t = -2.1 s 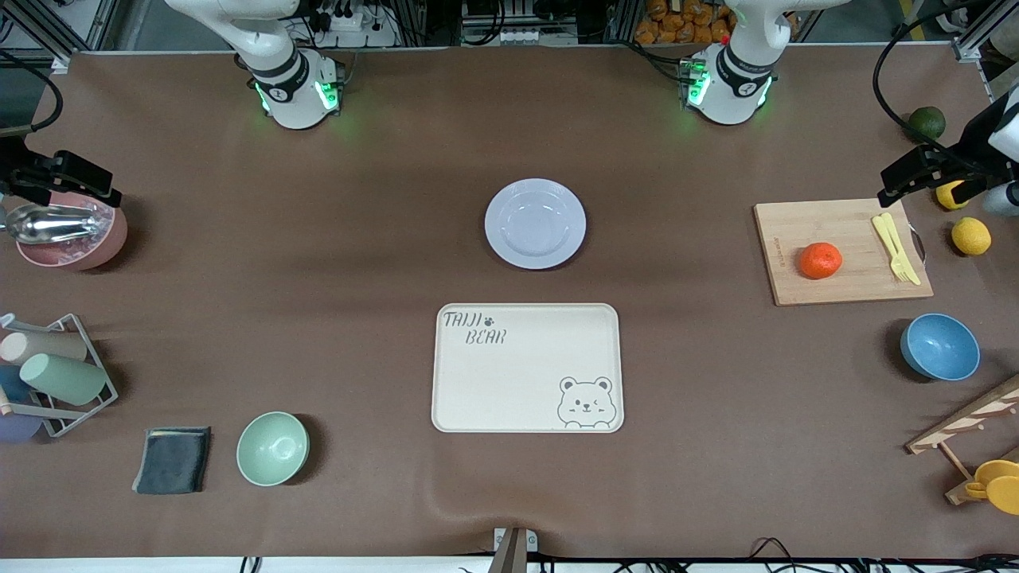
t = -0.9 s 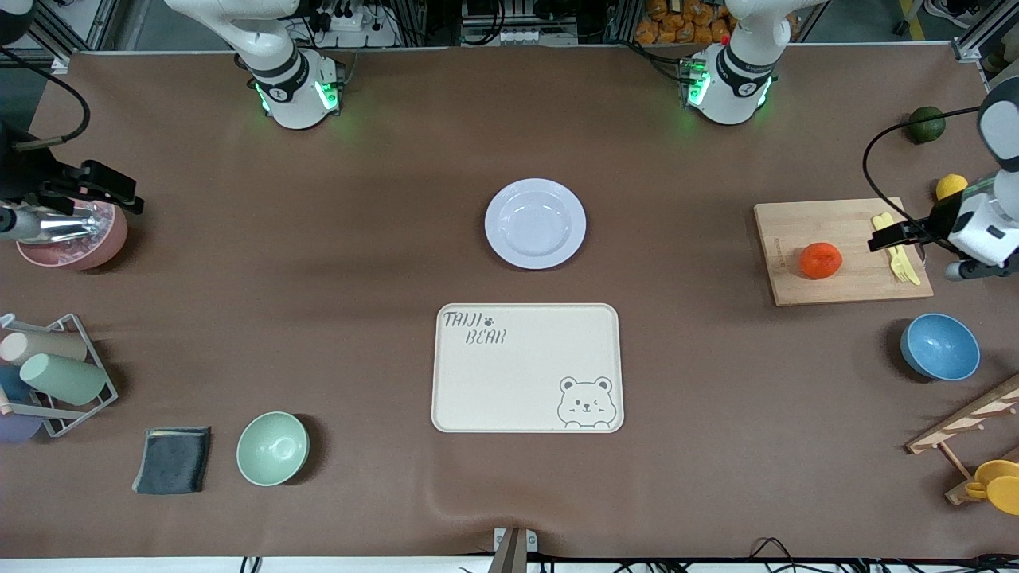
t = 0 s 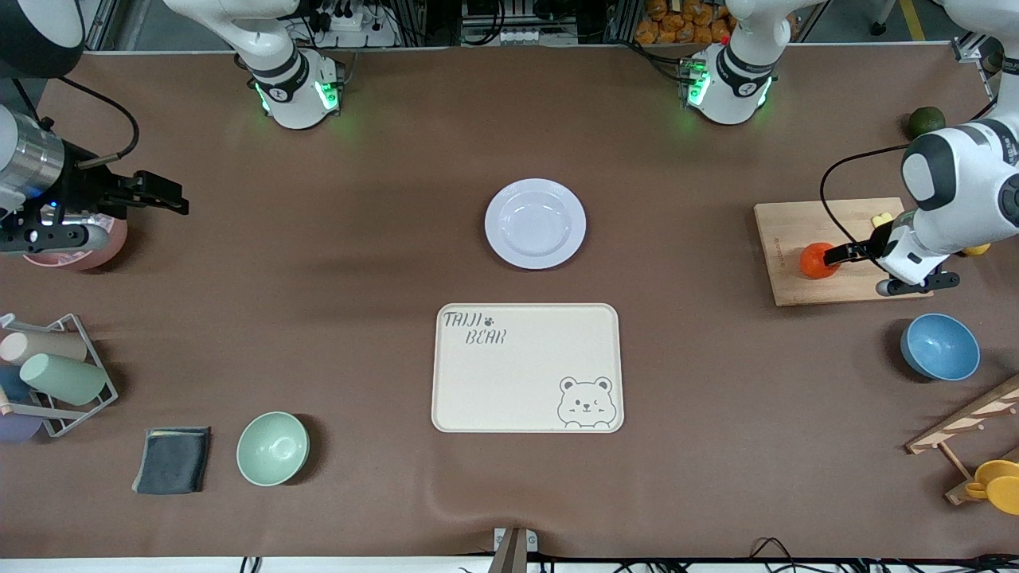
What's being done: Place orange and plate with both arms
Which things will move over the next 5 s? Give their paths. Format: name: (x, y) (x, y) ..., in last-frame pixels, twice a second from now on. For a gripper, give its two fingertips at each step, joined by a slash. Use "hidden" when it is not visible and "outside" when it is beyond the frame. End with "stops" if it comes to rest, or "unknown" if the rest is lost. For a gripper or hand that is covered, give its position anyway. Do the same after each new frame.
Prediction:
orange: (820, 259) (820, 259) (820, 259) (820, 259) (820, 259) (816, 260) (784, 263) (692, 254) (580, 225) (548, 223) (537, 223)
robot's left gripper: (829, 262)/(870, 255) (823, 265)/(863, 259) (819, 264)/(858, 258) (814, 264)/(853, 258) (808, 263)/(846, 257) (805, 263)/(833, 259) (780, 263)/(811, 264) (676, 256)/(708, 257) (568, 227)/(599, 219) (523, 226)/(549, 213) (519, 236)/(552, 216)
robot's right gripper: (128, 212)/(185, 208) (131, 212)/(187, 208) (136, 212)/(191, 208) (137, 212)/(192, 208) (139, 212)/(194, 207) (144, 214)/(199, 209) (150, 214)/(203, 209) (156, 215)/(209, 209) (174, 215)/(224, 208) (257, 227)/(292, 223) (326, 233)/(356, 231)

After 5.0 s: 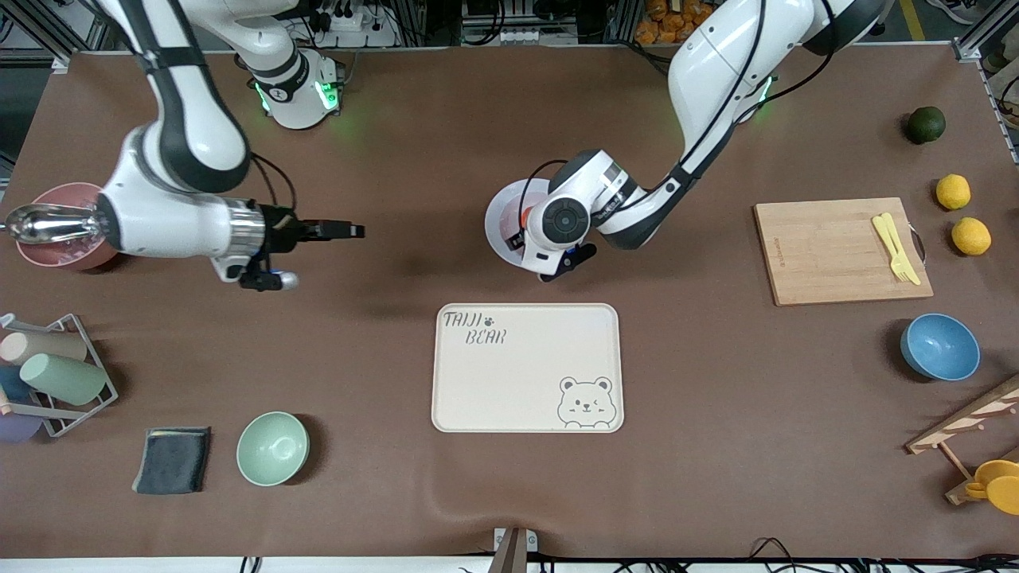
orange: (537, 223) (537, 223) (537, 223) (538, 223) (538, 223) (541, 231) (546, 244) (552, 258) (556, 276) (534, 321) (512, 365)
white plate: (535, 223) (535, 223) (535, 223) (537, 223) (538, 223) (543, 226) (550, 230) (559, 243) (564, 261) (542, 306) (520, 352)
robot's left gripper: (519, 237)/(552, 217) (566, 277)/(602, 249) (653, 276)/(698, 247) (762, 240)/(825, 219) (819, 222)/(888, 209) (871, 193)/(945, 187) (866, 177)/(935, 173) (868, 172)/(935, 168) (863, 171)/(929, 168) (868, 171)/(933, 167) (874, 182)/(941, 177)
robot's right gripper: (331, 233)/(361, 231) (416, 219)/(445, 219) (452, 221)/(473, 219) (487, 216)/(510, 213) (493, 222)/(516, 220) (507, 223)/(520, 222) (517, 227)/(520, 227) (522, 238)/(524, 238) (532, 253)/(535, 253) (513, 307)/(515, 307) (480, 348)/(483, 349)

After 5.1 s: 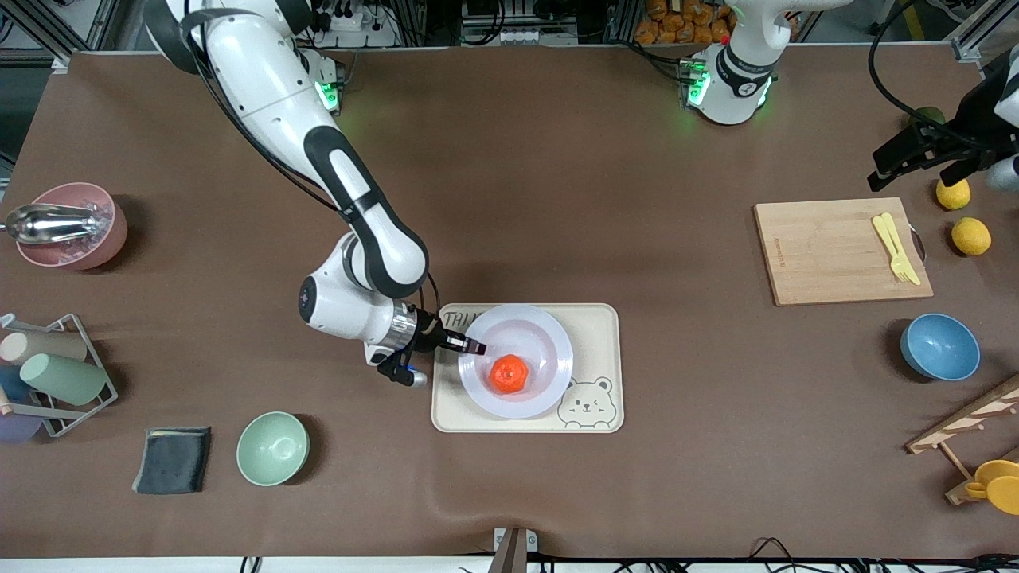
robot's right gripper: (480, 349)/(483, 349) (481, 349)/(492, 352) (417, 350)/(446, 356) (292, 336)/(332, 330) (162, 297)/(214, 288) (162, 297)/(214, 288) (162, 297)/(214, 288) (132, 282)/(186, 274) (132, 282)/(187, 275) (57, 195)/(123, 191) (63, 211)/(129, 208)

